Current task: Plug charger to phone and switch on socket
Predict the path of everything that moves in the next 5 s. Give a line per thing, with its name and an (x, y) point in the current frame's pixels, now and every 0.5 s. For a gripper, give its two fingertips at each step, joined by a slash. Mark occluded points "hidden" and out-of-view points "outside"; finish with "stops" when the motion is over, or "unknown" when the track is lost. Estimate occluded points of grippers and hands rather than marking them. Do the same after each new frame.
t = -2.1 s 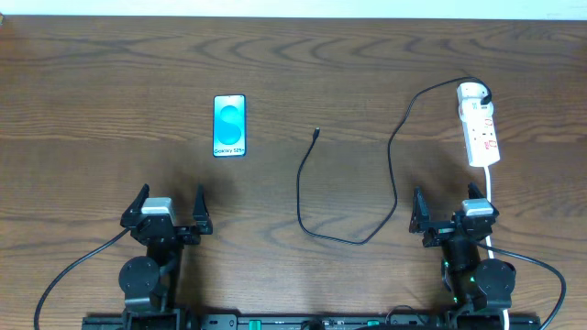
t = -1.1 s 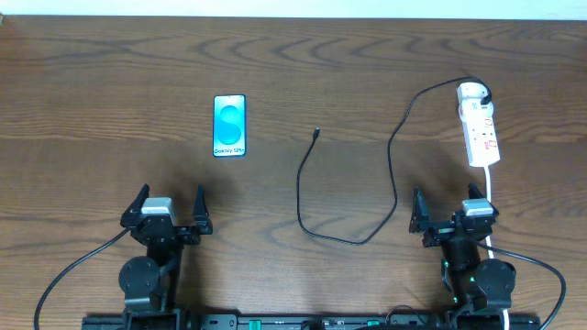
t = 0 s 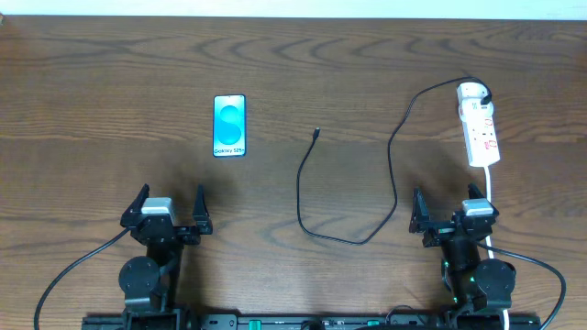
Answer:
left gripper: (147, 184)/(200, 184) (147, 184)/(200, 184) (147, 184)/(200, 184) (148, 175)/(202, 175) (151, 159)/(207, 159) (154, 143)/(211, 143) (148, 124)/(207, 124) (149, 109)/(207, 109) (163, 101)/(216, 101) (185, 102)/(233, 102) (205, 105)/(249, 105)
right gripper: (417, 188)/(471, 183) (417, 188)/(471, 183) (417, 188)/(471, 183) (420, 186)/(474, 182) (424, 183)/(480, 179) (427, 181)/(485, 177) (424, 162)/(478, 159) (417, 149)/(450, 149) (408, 139)/(417, 141) (404, 143)/(408, 145) (403, 145)/(404, 148)

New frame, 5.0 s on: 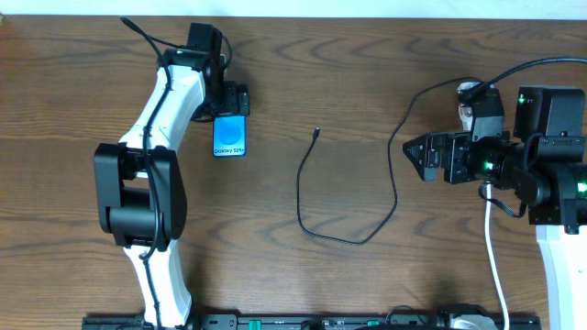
blue-screen Galaxy phone: (229, 126) (229, 126) (229, 126) (229, 126) (229, 126) (228, 126) (226, 132) (224, 139) (231, 145) (234, 133) (254, 131)
left gripper: (205, 105)/(249, 105) (205, 104)/(248, 104) (212, 109)/(254, 109) (212, 115)/(254, 115) (211, 116)/(254, 116) (210, 116)/(248, 116) (209, 120)/(245, 119) (207, 126)/(243, 125) (212, 133)/(249, 128) (213, 123)/(250, 115) (231, 126)/(269, 114)

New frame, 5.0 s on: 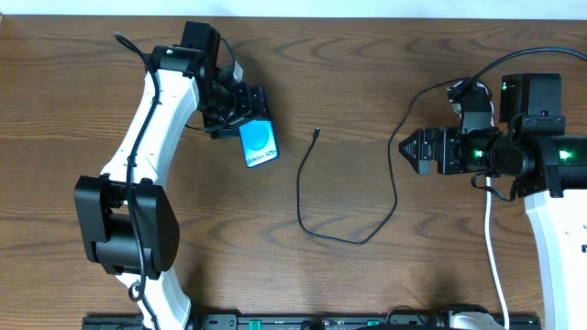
blue-screen Galaxy phone: (254, 131) (266, 127) (277, 123) (287, 119) (291, 117) (292, 116) (292, 114) (280, 105) (271, 97) stops
left gripper: (231, 126)/(269, 114) (247, 128)/(279, 109) (263, 130)/(288, 105) (277, 131)/(297, 100) (282, 132)/(299, 98) (284, 132)/(300, 95) (285, 131)/(299, 91) (275, 124)/(285, 81) (267, 117)/(274, 73) stops
right gripper: (398, 145)/(399, 148) (398, 146)/(399, 149) (397, 148)/(398, 151) (397, 149)/(398, 152) (397, 149)/(398, 152) (397, 149)/(398, 152) (397, 150)/(398, 152) (394, 150)/(395, 152) (383, 148)/(384, 151) (372, 145)/(373, 148) (369, 140)/(371, 142)

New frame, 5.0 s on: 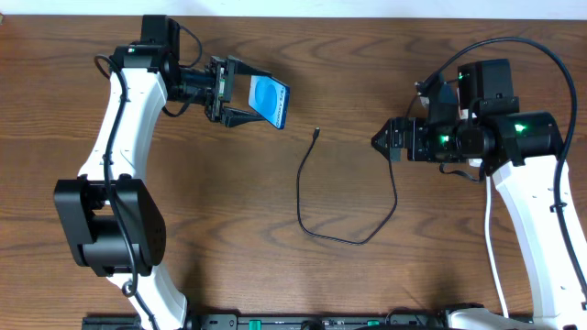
blue-screen Galaxy phone: (269, 98) (269, 104) (268, 107) (267, 107) (267, 107) (266, 106) (264, 105) (264, 105) (284, 101) (315, 84) (334, 53)
left gripper: (264, 118)/(271, 74) (264, 123)/(273, 83) (264, 126)/(274, 87) (263, 126)/(273, 87) (262, 126)/(273, 87) (262, 125)/(272, 86) (261, 125)/(271, 85) (262, 129)/(273, 82) (265, 114)/(278, 69) (276, 102)/(287, 63) (280, 88)/(289, 50)
right gripper: (371, 140)/(372, 143) (341, 129)/(344, 133) (311, 123)/(316, 128) (281, 121)/(287, 126) (263, 115)/(271, 122) (262, 112)/(269, 118) (266, 110)/(270, 116) (265, 109)/(269, 115) (285, 104)/(288, 109) (316, 87)/(321, 93) (333, 59)/(338, 66)

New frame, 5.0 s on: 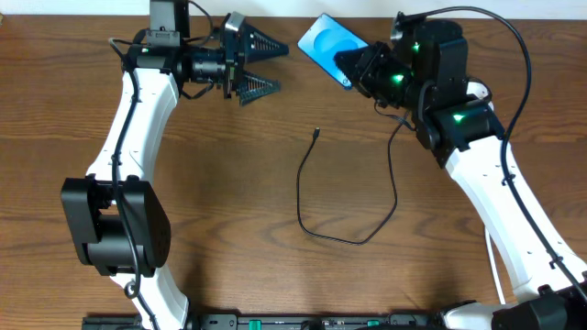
blue-screen Galaxy phone: (335, 51) (323, 50) (311, 49) (298, 51) (292, 53) (291, 52) (292, 49) (293, 46) (293, 42) (292, 38) (271, 63)
left gripper: (281, 87)/(289, 49) (280, 84)/(287, 46) (280, 80)/(286, 42) (281, 70)/(287, 33) (280, 65)/(291, 31) (277, 60)/(293, 29) (278, 55)/(293, 28) (279, 50)/(293, 26) (280, 46)/(293, 28) (281, 43)/(294, 30) (262, 63)/(273, 53)
right gripper: (334, 57)/(339, 64) (320, 55)/(326, 63) (306, 54)/(313, 62) (296, 55)/(302, 63) (290, 56)/(296, 64) (288, 55)/(296, 64) (288, 52)/(297, 66) (289, 48)/(299, 68) (285, 47)/(296, 72) (281, 46)/(293, 78) (296, 70)/(304, 92)

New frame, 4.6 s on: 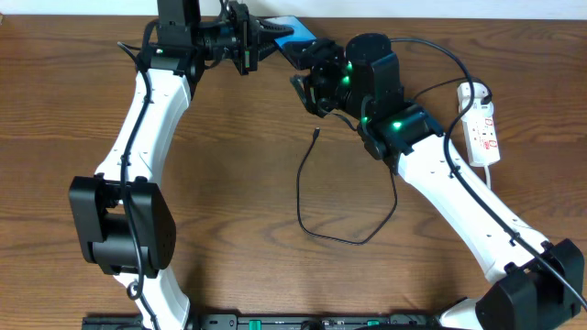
blue-screen Galaxy phone: (292, 38) (268, 67) (244, 97) (229, 97) (218, 96) (218, 97) (218, 97) (218, 97) (220, 93) (230, 86) (233, 78)
left gripper: (282, 42)/(294, 30) (259, 67)/(269, 57) (236, 91)/(244, 83) (221, 91)/(228, 83) (211, 90)/(217, 83) (211, 91)/(217, 83) (211, 91)/(217, 83) (211, 91)/(217, 83) (213, 87)/(219, 80) (224, 79)/(230, 72) (227, 71)/(234, 63)
right gripper: (281, 46)/(293, 79) (298, 73)/(306, 94) (316, 101)/(319, 109) (311, 123)/(316, 130) (307, 142)/(315, 149) (302, 143)/(310, 149) (304, 144)/(310, 149) (304, 144)/(307, 148) (299, 139)/(302, 143) (290, 148)/(292, 152) (279, 148)/(281, 151)

